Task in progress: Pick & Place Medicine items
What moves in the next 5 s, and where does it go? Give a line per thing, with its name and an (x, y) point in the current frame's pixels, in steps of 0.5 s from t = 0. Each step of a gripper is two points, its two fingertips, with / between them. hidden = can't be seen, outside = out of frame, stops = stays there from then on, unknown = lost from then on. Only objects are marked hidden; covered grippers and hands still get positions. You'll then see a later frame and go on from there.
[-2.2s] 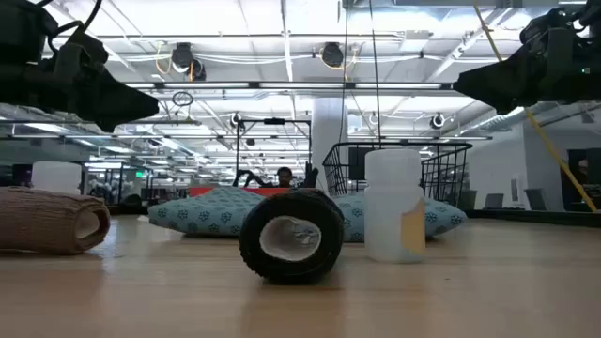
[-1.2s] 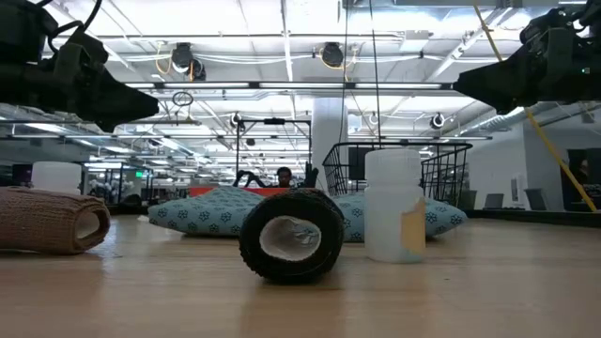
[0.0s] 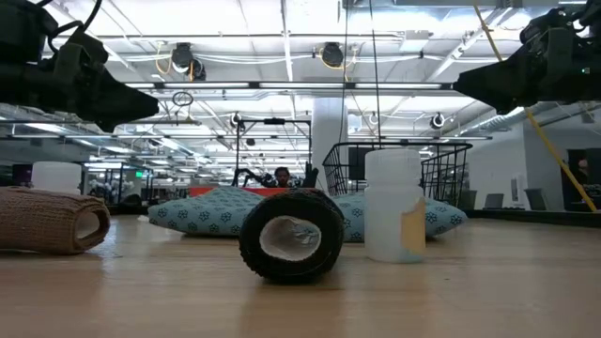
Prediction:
robot's right gripper: (458, 99)/(454, 105) (458, 99)/(454, 105) (458, 99)/(454, 105) (458, 99)/(454, 105) (458, 99)/(454, 105) (458, 95)/(454, 102) (456, 71)/(454, 88) (464, 42)/(455, 65) outside outside outside

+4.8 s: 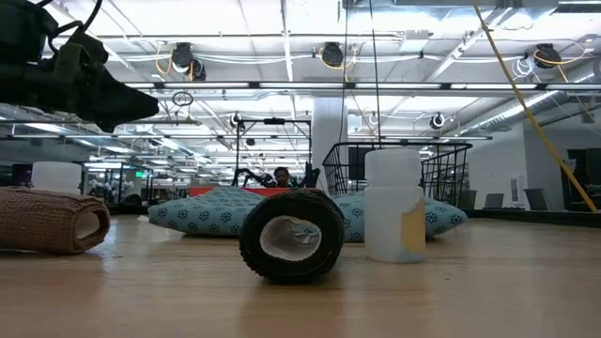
white pill bottle with tan label: (394, 206) (394, 206) (394, 206) (394, 206) (394, 206) (394, 206) (394, 206) (394, 206) (394, 206) (383, 206) (364, 206)
pink bandage roll: hidden hidden hidden hidden hidden hidden hidden hidden (597, 224) (480, 228) (447, 231)
translucent pill bottle with white cap: hidden hidden hidden hidden hidden hidden hidden hidden hidden (539, 86) (539, 128)
robot's right gripper: outside outside outside outside outside outside outside outside outside (584, 51)/(550, 84) (536, 109)/(523, 119)

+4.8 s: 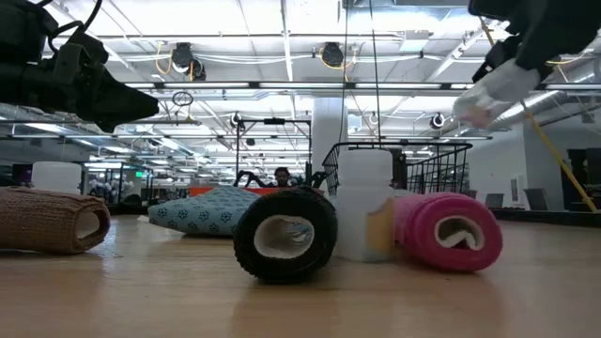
translucent pill bottle with white cap: (497, 94) (588, 166) (591, 182) (594, 197) (591, 203) (582, 205) (580, 206) (580, 206) (580, 206) (572, 206) (560, 205)
robot's right gripper: (514, 68)/(497, 88) outside/(587, 147) outside/(587, 174) outside/(595, 176) outside/(581, 189) outside/(568, 187) outside outside outside outside/(572, 252) (576, 250)/(548, 246)

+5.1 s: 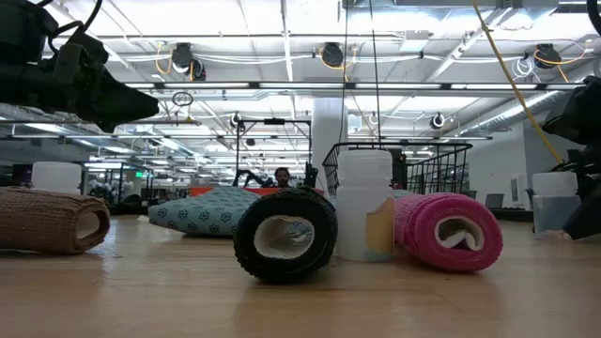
translucent pill bottle with white cap: (557, 205) (526, 184) (488, 136) (446, 137) (420, 147) (379, 164) hidden hidden hidden hidden hidden
robot's left gripper: (161, 111)/(159, 103) (161, 111)/(159, 103) (161, 111)/(159, 103) (154, 41)/(149, 22) (153, 40)/(148, 21) (216, 45)/(214, 18) (314, 79)/(321, 49) (367, 140)/(374, 127) (383, 168)/(393, 159) (376, 171)/(383, 165) (373, 161)/(379, 155)
robot's right gripper: (571, 248)/(547, 245) (523, 205)/(510, 206) (478, 148)/(471, 156) (431, 150)/(427, 155) (414, 167)/(409, 172) (365, 186)/(359, 191) (368, 202)/(363, 205) (371, 207)/(365, 209) stops

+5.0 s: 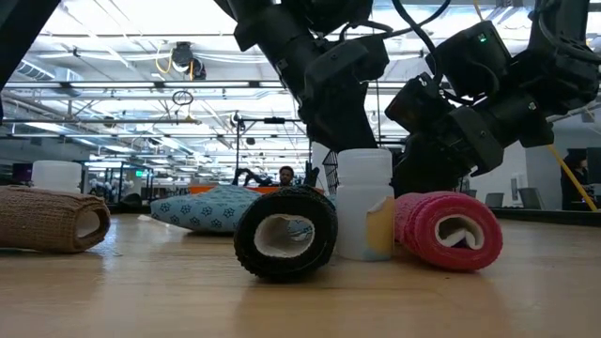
translucent pill bottle with white cap: hidden (369, 155) (316, 160) (264, 165) (232, 168) hidden hidden hidden hidden hidden hidden
robot's left gripper: (373, 161)/(379, 155) (370, 139)/(375, 133) (311, 65)/(315, 59) (242, 139)/(249, 138) (234, 178)/(242, 178) (231, 197)/(240, 197) (227, 196)/(248, 196) (235, 182)/(260, 180) (185, 149)/(211, 150) (151, 192)/(185, 192) (167, 190)/(200, 186)
robot's right gripper: (372, 209)/(367, 211) (374, 207)/(368, 212) (373, 161)/(364, 173) (389, 100)/(376, 119) (391, 110)/(380, 126) (391, 112)/(380, 127) (392, 113)/(381, 129) stops

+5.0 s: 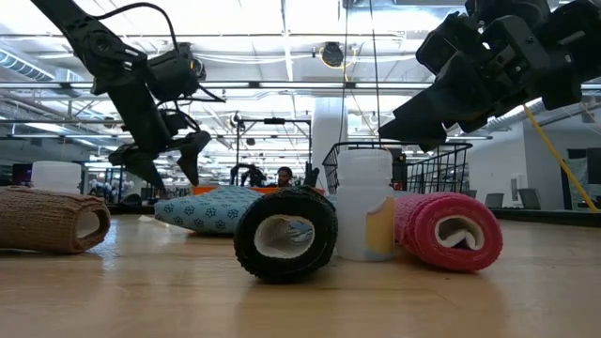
black bandage roll: (285, 235) (285, 235) (285, 235) (285, 235) (285, 235) (285, 235) (285, 235) (285, 235) (282, 233) (290, 233) (304, 236)
pink bandage roll: (447, 231) (447, 231) (447, 231) (447, 231) (447, 231) (447, 231) (447, 231) (447, 231) (438, 232) (431, 232) (444, 233)
robot's left gripper: (167, 190)/(200, 186) (179, 186)/(210, 180) (162, 186)/(195, 184) (175, 203)/(209, 200) (173, 187)/(204, 186) (194, 154)/(221, 142) (197, 154)/(226, 138) (208, 143)/(234, 123) stops
robot's right gripper: (393, 116)/(382, 131) (393, 116)/(382, 131) (393, 117)/(382, 132) (393, 117)/(382, 132) (394, 119)/(383, 134) (398, 103)/(385, 120) (397, 61)/(375, 82) (410, 143)/(376, 161) (393, 198)/(366, 204) (372, 222)/(351, 225) (376, 166)/(358, 170)

